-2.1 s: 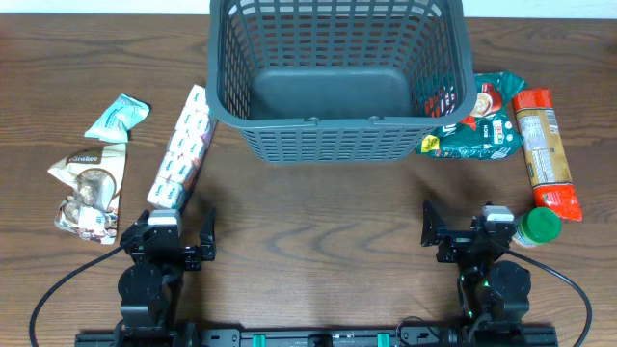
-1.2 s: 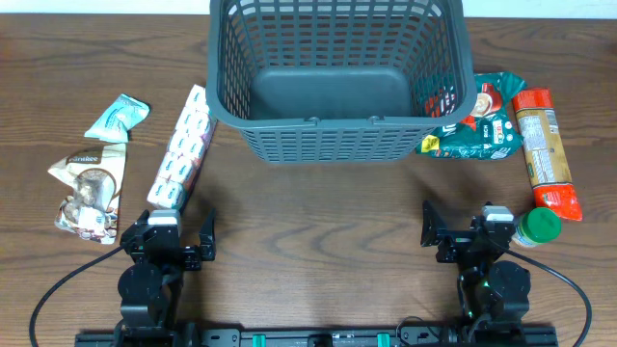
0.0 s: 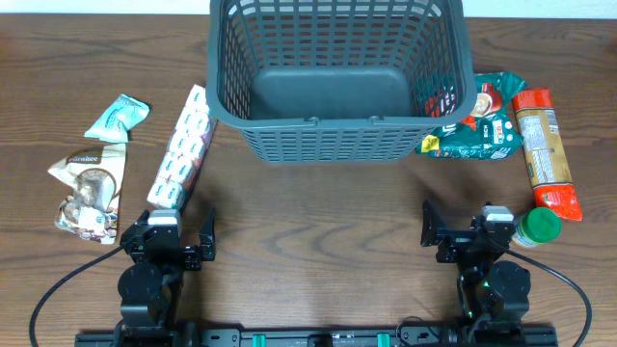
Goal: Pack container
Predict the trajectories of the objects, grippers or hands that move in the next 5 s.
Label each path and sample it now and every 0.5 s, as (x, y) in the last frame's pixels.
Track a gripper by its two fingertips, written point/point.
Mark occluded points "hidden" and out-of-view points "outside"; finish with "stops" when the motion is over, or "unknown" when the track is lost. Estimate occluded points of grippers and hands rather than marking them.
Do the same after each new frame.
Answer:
left gripper: (145, 211)/(211, 209) (138, 208)/(208, 204) (125, 197)/(200, 192) (83, 156)/(176, 152) (42, 114)/(151, 111) (83, 106)/(149, 110) (88, 75)/(121, 100) (90, 66)/(117, 95) stops
right gripper: (427, 201)/(491, 203) (443, 197)/(510, 204) (463, 187)/(533, 200) (498, 159)/(570, 171) (533, 130)/(608, 143) (540, 121)/(553, 91) (577, 122)/(587, 100) (559, 117)/(569, 89) (533, 113)/(544, 82) (513, 112)/(522, 81) (493, 110)/(500, 79)

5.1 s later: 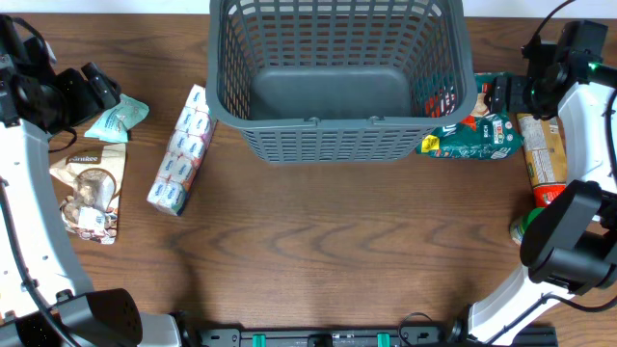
green Nescafe coffee bag: (469, 116) (469, 116) (468, 116) (469, 113) (497, 92) (528, 56) (467, 35) (415, 28) (387, 57) (374, 79) (366, 93)
right gripper: (489, 110)/(496, 79) (475, 118)/(483, 90) (473, 120)/(481, 94) (475, 116)/(481, 97) (503, 105)/(509, 82) (533, 86)/(539, 55) (479, 73)/(481, 35) (422, 62)/(421, 25) (389, 77)/(387, 45) (378, 80)/(376, 46) (397, 77)/(397, 38)

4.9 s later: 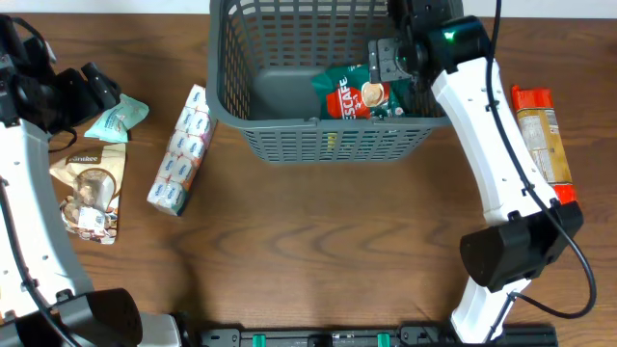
orange-ended spaghetti packet: (546, 153) (546, 153) (546, 153) (546, 153) (546, 153) (545, 153) (544, 152) (545, 149) (546, 146) (547, 143) (558, 125)
right gripper: (372, 80)/(370, 42) (498, 66)/(505, 22) (585, 95)/(598, 69) (575, 119)/(591, 82) (545, 148)/(561, 122) (529, 165)/(543, 141) (526, 150)/(544, 125) (529, 150)/(544, 126) (532, 150)/(545, 127) (534, 150)/(546, 127) (545, 132)/(558, 108)

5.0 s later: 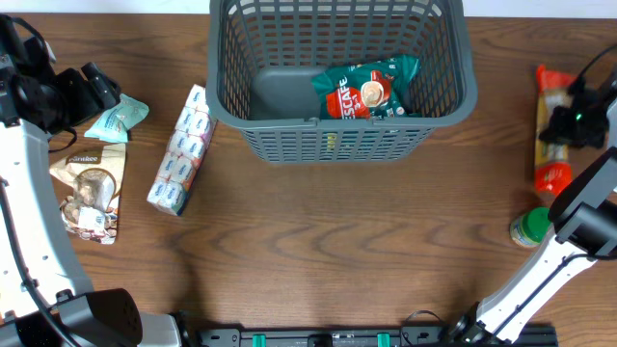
orange-ended spaghetti packet: (554, 130) (573, 44) (470, 8) (365, 38) (344, 60) (341, 72) (339, 90) (336, 119) stops
right gripper: (541, 138)/(554, 113) (558, 59)/(567, 36) (466, 26)/(472, 4) (372, 55)/(384, 32) (353, 82)/(368, 59) (350, 93)/(363, 71) (345, 110)/(354, 87) (357, 84)/(359, 59) (459, 69)/(473, 36) (546, 101)/(583, 83) (547, 143)/(587, 184)

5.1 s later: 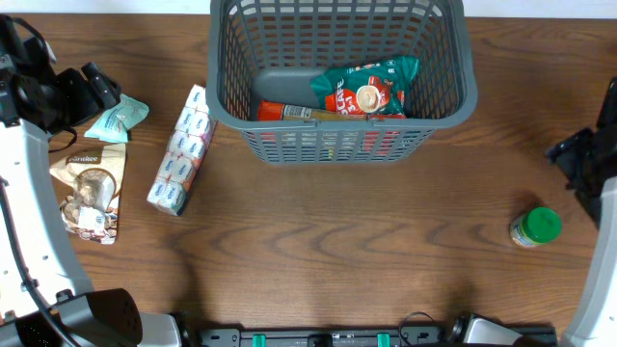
small jar with green lid: (535, 227) (535, 227) (535, 227) (535, 227) (535, 227) (535, 227) (535, 227) (535, 227) (534, 225) (541, 203) (582, 93)
right gripper: (548, 154)/(588, 210) (540, 184)/(571, 261) (536, 182)/(559, 258) (526, 184)/(547, 254) (524, 185)/(545, 253) (519, 191)/(540, 258) (517, 192)/(537, 259) (521, 192)/(536, 253) (525, 200)/(536, 243) (532, 182)/(544, 223) (566, 79)/(577, 112)

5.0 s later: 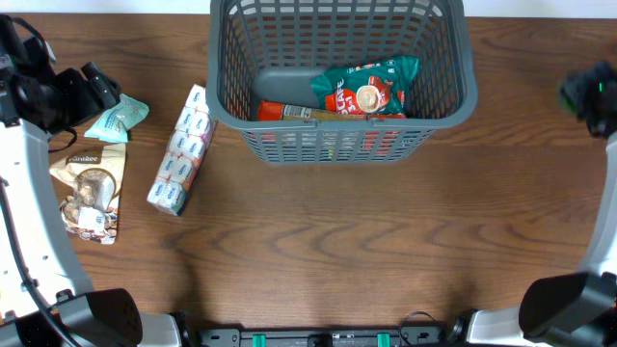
small jar with green lid: (582, 93) (490, 13) (434, 36) (406, 64) (400, 77) stops
left gripper: (91, 65)/(118, 93) (91, 65)/(118, 93) (91, 65)/(118, 93) (91, 65)/(118, 93) (91, 65)/(118, 93) (91, 65)/(118, 93) (91, 65)/(118, 93) (91, 65)/(118, 93) (98, 68)/(124, 96) (136, 83)/(157, 111) (177, 98)/(191, 128)
right gripper: (566, 79)/(577, 112) (480, 5)/(479, 43) (418, 20)/(418, 59) (386, 42)/(388, 79) (376, 46)/(378, 82) (424, 26)/(422, 62) (550, 17)/(542, 49) (615, 39)/(611, 64) stops

